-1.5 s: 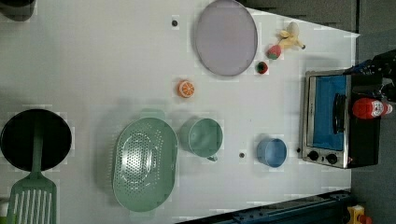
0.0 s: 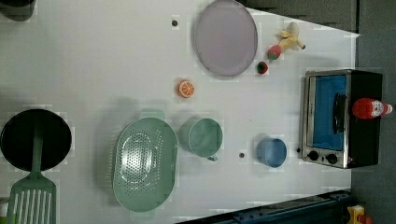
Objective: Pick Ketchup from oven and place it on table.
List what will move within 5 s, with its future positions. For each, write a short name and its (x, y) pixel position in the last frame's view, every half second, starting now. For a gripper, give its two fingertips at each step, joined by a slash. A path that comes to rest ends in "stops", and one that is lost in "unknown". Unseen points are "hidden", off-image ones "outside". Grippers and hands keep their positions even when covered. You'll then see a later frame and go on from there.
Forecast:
red ketchup bottle: (371, 109) (371, 109) (372, 109) (373, 109) (379, 107) (392, 103) (394, 90) (348, 93) (294, 99) (273, 101) (262, 108)
black robot gripper: outside outside outside (370, 96)/(370, 122) (379, 97)/(380, 117) (390, 95)/(392, 116) outside outside (277, 107)/(301, 120) (258, 105)/(278, 120) (252, 105)/(267, 123)

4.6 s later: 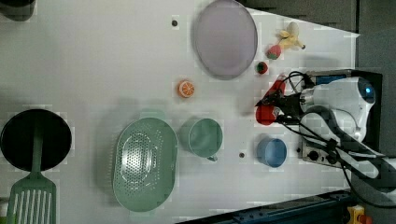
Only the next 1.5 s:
red ketchup bottle: (271, 101) (261, 109) (261, 107) (260, 106)
black robot gripper: (256, 105)/(275, 120) (253, 104)/(268, 123) (305, 85)/(317, 108) (356, 65)/(367, 94)

